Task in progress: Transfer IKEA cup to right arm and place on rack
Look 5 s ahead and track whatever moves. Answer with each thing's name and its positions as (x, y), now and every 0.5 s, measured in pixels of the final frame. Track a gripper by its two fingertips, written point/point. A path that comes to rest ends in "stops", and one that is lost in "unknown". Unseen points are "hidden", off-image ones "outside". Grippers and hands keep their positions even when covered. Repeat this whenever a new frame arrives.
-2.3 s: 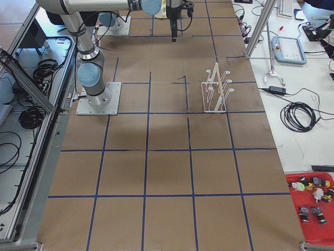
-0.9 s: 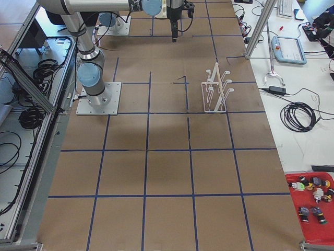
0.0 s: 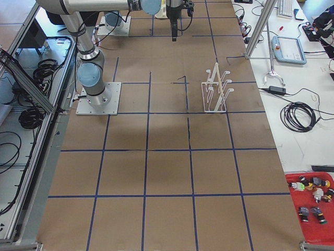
robot's left gripper: outside outside outside (179, 2)/(178, 7) (178, 6)/(177, 11) (177, 6)/(178, 11) (177, 8)/(177, 11) (179, 7)/(179, 7) outside outside outside
robot's right gripper: (173, 31)/(174, 41) (174, 31)/(175, 41) (175, 31)/(176, 41) (182, 27)/(180, 38) (189, 21)/(186, 35) (192, 11)/(188, 26) (192, 6)/(185, 21) (192, 10)/(185, 24) (197, 14)/(191, 28) (203, 14)/(197, 28) (201, 16)/(194, 30)

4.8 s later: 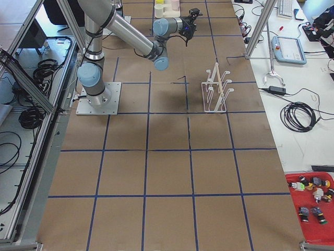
light blue cup: hidden hidden hidden hidden hidden (190, 11) (189, 14) (189, 17) stops
robot's left gripper: outside outside outside (203, 1)/(203, 1) (191, 10)/(191, 10) (184, 15)/(184, 15) stops
robot's right gripper: (202, 15)/(196, 29) (199, 17)/(193, 30) (199, 18)/(193, 31) (201, 20)/(194, 33) (201, 21)/(193, 32) (197, 19)/(189, 30) (195, 20)/(187, 31) (193, 19)/(185, 29) (193, 16)/(185, 26) stops

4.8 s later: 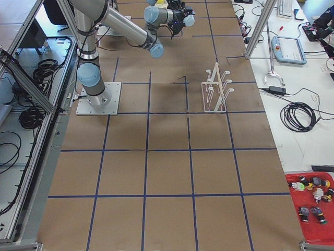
light blue cup: (188, 18) (189, 18) (189, 18) (189, 18) (190, 20) (198, 25) (209, 33) (219, 42) (229, 53) (232, 61) (230, 66)
robot's left gripper: (184, 16)/(184, 16) (184, 16)/(184, 16) (184, 16)/(184, 16) (188, 14)/(183, 15) (192, 10)/(180, 12) (196, 4)/(188, 7) outside/(200, 5) outside outside outside outside
robot's right gripper: (194, 15)/(186, 25) (195, 14)/(187, 24) (194, 15)/(188, 23) (194, 15)/(188, 23) (195, 16)/(189, 24) (203, 21)/(197, 29) (212, 26)/(209, 38) (223, 37)/(222, 48) (233, 49)/(235, 58) (235, 57)/(238, 65) (235, 60)/(238, 68)

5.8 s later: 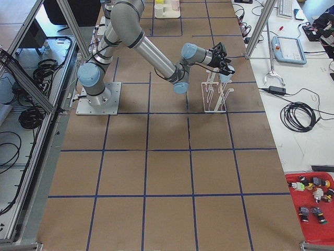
cream white cup: (159, 10) (159, 10) (159, 10) hidden hidden hidden hidden hidden hidden hidden (201, 3)
robot's left gripper: outside (164, 1)/(163, 7) (162, 4)/(162, 10) (160, 5)/(160, 10) (160, 7)/(160, 10) (161, 7)/(161, 7) outside outside outside outside outside
robot's right gripper: (231, 62)/(234, 72) (231, 60)/(235, 71) (232, 47)/(236, 57) (224, 27)/(229, 38) (209, 16)/(214, 28) (202, 12)/(204, 27) (200, 12)/(197, 29) (199, 14)/(194, 28) (198, 12)/(192, 26) (197, 11)/(190, 24) (196, 11)/(190, 23)

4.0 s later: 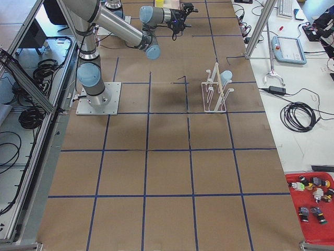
cream white cup: hidden hidden hidden (200, 5) (197, 9) (193, 14) stops
robot's left gripper: outside outside outside (192, 6)/(192, 6) (187, 13)/(187, 13) stops

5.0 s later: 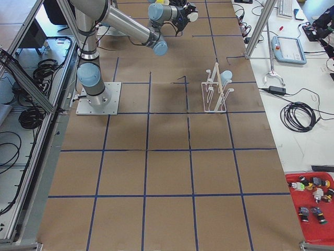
cream white cup: (192, 15) (192, 15) (193, 15) (200, 21) (210, 29) (220, 38) (231, 50) (241, 64) (240, 73) (238, 82) (235, 89)
robot's left gripper: (187, 13)/(186, 13) (190, 12)/(183, 13) (192, 7)/(181, 9) outside/(189, 2) outside/(198, 3) outside/(200, 4) outside outside outside stops
robot's right gripper: (197, 12)/(191, 21) (197, 12)/(191, 20) (197, 12)/(191, 20) (203, 13)/(197, 21) (213, 22)/(208, 33) (223, 34)/(221, 46) (235, 42)/(236, 53) (248, 59)/(250, 69) (249, 73)/(251, 83) (244, 78)/(245, 88) (239, 80)/(240, 90)

